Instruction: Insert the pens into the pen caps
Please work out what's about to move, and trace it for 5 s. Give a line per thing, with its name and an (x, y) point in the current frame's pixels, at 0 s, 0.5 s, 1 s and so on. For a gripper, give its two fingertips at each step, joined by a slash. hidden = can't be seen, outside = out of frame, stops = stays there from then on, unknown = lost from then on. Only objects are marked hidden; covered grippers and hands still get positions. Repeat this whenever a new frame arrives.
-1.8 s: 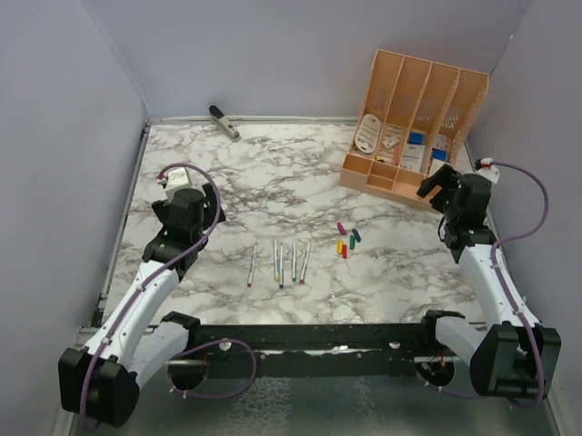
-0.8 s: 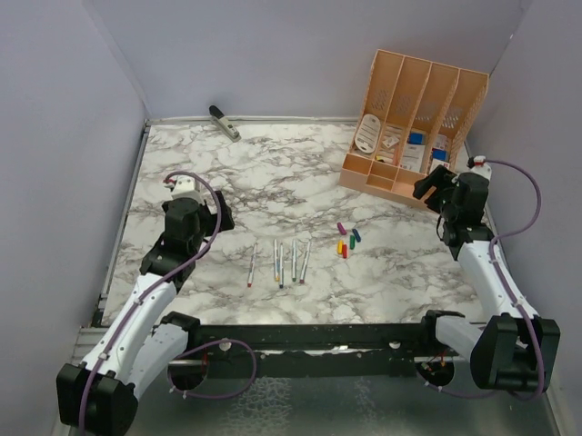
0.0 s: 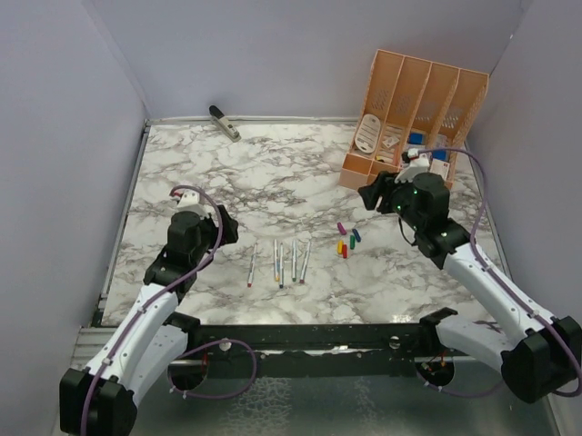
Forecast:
white pen with red tip: (252, 265) (252, 265) (252, 265) (252, 265) (252, 265) (252, 265) (256, 263) hidden hidden (308, 203) (304, 211)
robot's left gripper: (210, 225)/(236, 221) (203, 234)/(228, 227) (184, 235)/(209, 223) (177, 240)/(201, 226) (177, 241)/(201, 226) (178, 242)/(202, 228) (177, 242)/(201, 227) (183, 237)/(208, 224) (239, 214)/(260, 221) (279, 215)/(288, 235) (300, 224)/(306, 241)
robot's right gripper: (360, 189)/(376, 188) (296, 232)/(311, 225) (256, 253)/(271, 244) (248, 258)/(264, 249) (248, 263)/(263, 255) (248, 265)/(261, 258) (252, 269)/(254, 268) (265, 261)/(267, 260) (303, 203)/(306, 202) (307, 207)/(309, 205) (303, 214)/(305, 213)

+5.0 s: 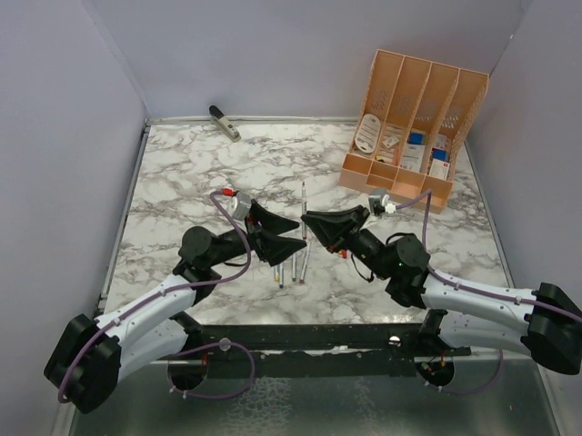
white pen with red tip: (304, 211) (302, 216) (301, 220) (302, 221) (298, 220) (283, 230) (275, 233) stops
robot's left gripper: (300, 224)/(306, 241) (307, 227)/(311, 238) (309, 230)/(311, 234) (311, 231)/(312, 233) (304, 230)/(306, 232) (285, 242)/(287, 244) stops
robot's right gripper: (303, 215)/(305, 213) (302, 222)/(304, 221) (300, 224)/(301, 223) (301, 224)/(302, 222) (324, 218)/(336, 204) (343, 225)/(344, 225) (346, 246)/(350, 245) (341, 249)/(349, 248) (343, 249)/(349, 248) (341, 248)/(345, 247) (339, 247)/(343, 247)

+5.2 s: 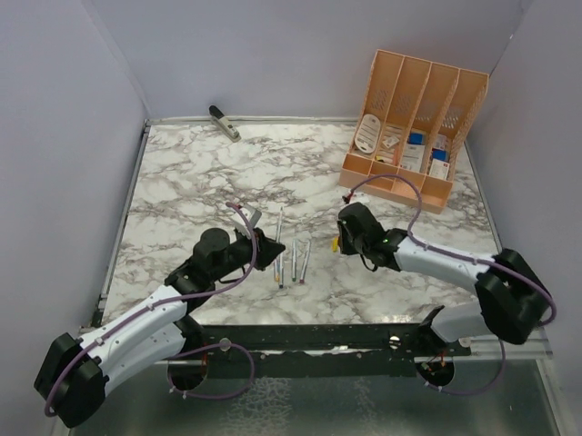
white pen with red tip: (278, 233) (306, 237) (319, 243) (325, 245) (325, 245) (325, 245) (325, 245) (325, 243) (325, 243) (322, 244) (318, 246)
red pen cap: hidden (346, 193) (351, 196) (346, 203) (340, 209) (337, 212) (335, 212) (331, 216) (329, 220) (327, 223) (325, 225)
robot's left gripper: (283, 245)/(285, 246) (310, 251)/(311, 253) (327, 261)/(327, 263) (327, 260)/(328, 263) (327, 259)/(328, 262) (328, 259)/(328, 262) (327, 259)/(328, 261) (328, 257)/(329, 259) (329, 254)/(330, 257) (327, 254)/(328, 256) (323, 258)/(324, 260)
robot's right gripper: (340, 241)/(345, 240) (343, 196)/(346, 194) (350, 198)/(352, 195) (342, 208)/(343, 205) (338, 214)/(339, 211) (336, 215)/(336, 212) (335, 215)/(335, 212) (330, 220)/(331, 217) (327, 224)/(327, 221) (324, 227)/(325, 224) (318, 232)/(319, 229)

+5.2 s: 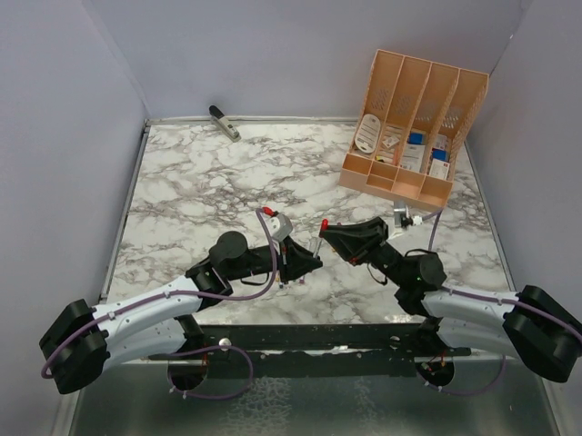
white pen with red tip: (317, 247) (316, 245) (307, 227) (282, 208) (259, 200) hidden (252, 199) stops
red pen cap: (324, 226) (321, 223) (309, 206) (284, 188) (262, 183) hidden (255, 183) stops
robot's left gripper: (321, 257)/(322, 260) (321, 255)/(322, 258) (318, 239)/(319, 241) (276, 212)/(279, 213) (254, 210)/(257, 210) (249, 208)/(252, 208) (247, 205)/(255, 205) (241, 207)/(250, 207) (252, 227)/(261, 228) (263, 249)/(272, 251) (268, 255)/(278, 257)
robot's right gripper: (320, 232)/(321, 229) (317, 230)/(318, 227) (318, 236)/(323, 225) (338, 210)/(346, 205) (340, 210)/(347, 207) (341, 210)/(348, 208) (341, 212)/(348, 209) (338, 213)/(348, 210) (340, 212)/(350, 211) (347, 212)/(353, 212) (347, 213)/(353, 213)

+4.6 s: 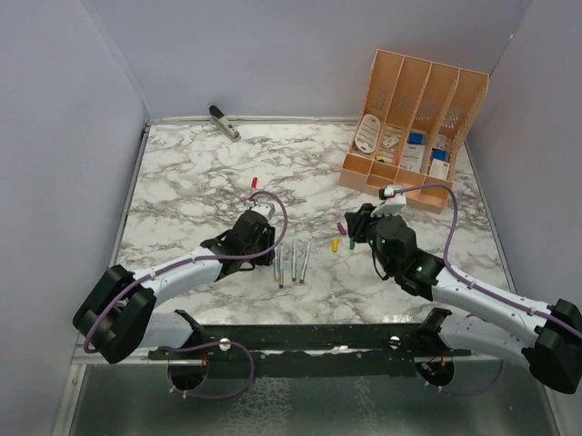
white pen with yellow tip: (276, 261) (276, 261) (275, 261) (279, 260) hidden hidden (301, 251) (307, 247) (312, 244) stops
white pen with blue tip: (281, 266) (284, 266) (290, 266) stops
robot's left gripper: (266, 252)/(275, 254) (271, 254)/(280, 256) (271, 257)/(280, 259) (278, 262)/(284, 263) (286, 264)/(286, 264) (288, 251)/(288, 251) (301, 252)/(302, 252) (313, 244)/(313, 245) (314, 247)/(314, 247) (317, 248)/(317, 248) (318, 244)/(319, 244)
robot's right gripper: (347, 212)/(353, 212) (347, 214)/(354, 214) (348, 214)/(354, 214) (350, 214)/(356, 214) (353, 214)/(359, 214) (332, 226)/(338, 225) (315, 232)/(320, 228) (328, 226)/(332, 220) (326, 223)/(331, 217) (320, 224)/(324, 219) (319, 225)/(321, 222)

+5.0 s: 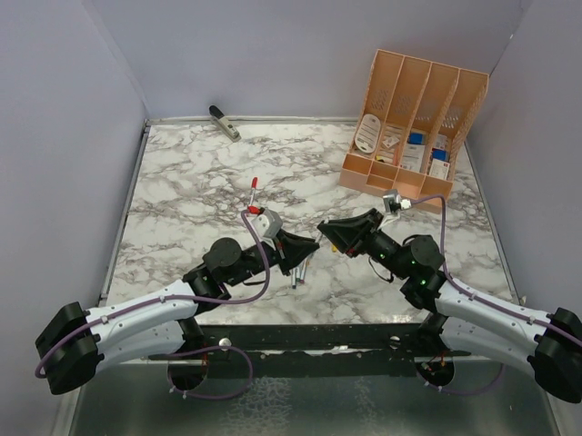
white pen with yellow tip: (316, 243) (316, 243) (314, 244) (312, 245) (309, 246) (294, 244) (288, 248) stops
robot's left gripper: (318, 244)/(319, 244) (314, 237)/(324, 254) (317, 245)/(323, 257) (320, 252)/(321, 254) (316, 249)/(317, 252) (297, 246)/(299, 247) (292, 254)/(294, 255) stops
robot's right gripper: (319, 225)/(321, 222) (320, 223)/(321, 222) (317, 226)/(317, 225) (314, 231)/(315, 229) (322, 231)/(329, 218) (340, 208)/(344, 207) (333, 238)/(339, 236) (327, 246)/(340, 243) (326, 245)/(339, 243) (328, 245)/(340, 243) (329, 241)/(339, 240)

